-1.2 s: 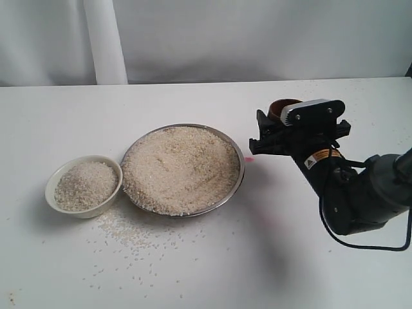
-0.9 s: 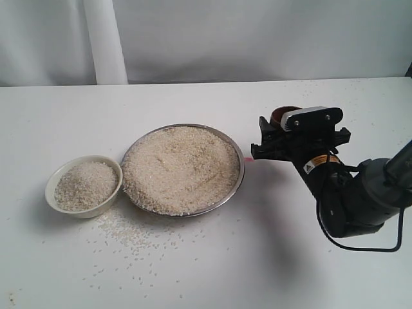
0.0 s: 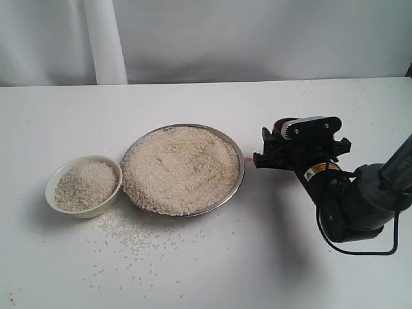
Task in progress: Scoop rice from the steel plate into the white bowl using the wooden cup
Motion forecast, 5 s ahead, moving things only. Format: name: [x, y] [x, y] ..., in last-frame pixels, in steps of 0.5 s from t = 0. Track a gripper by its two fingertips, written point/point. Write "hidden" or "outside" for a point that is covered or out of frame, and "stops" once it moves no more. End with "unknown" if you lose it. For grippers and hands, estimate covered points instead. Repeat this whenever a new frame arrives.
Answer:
wooden cup: [289, 142] [290, 152] stops
robot's right gripper: [265, 132]/[301, 125] [264, 143]/[299, 135] [264, 142]/[299, 135] [258, 144]/[304, 135] [269, 109]/[323, 100] [295, 79]/[353, 68] [359, 51]/[378, 48] [312, 83]/[330, 78] [261, 98]/[267, 95] [278, 93]/[278, 93] [278, 94]/[278, 94]

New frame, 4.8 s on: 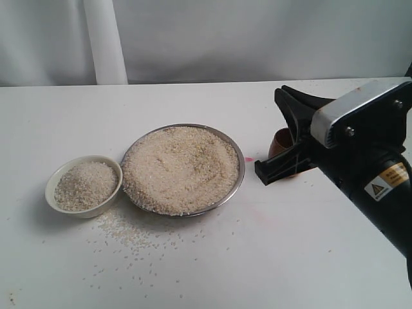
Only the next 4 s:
robot's right gripper: [278, 93]/[278, 93] [293, 111]/[293, 111] outside outside outside outside outside stops

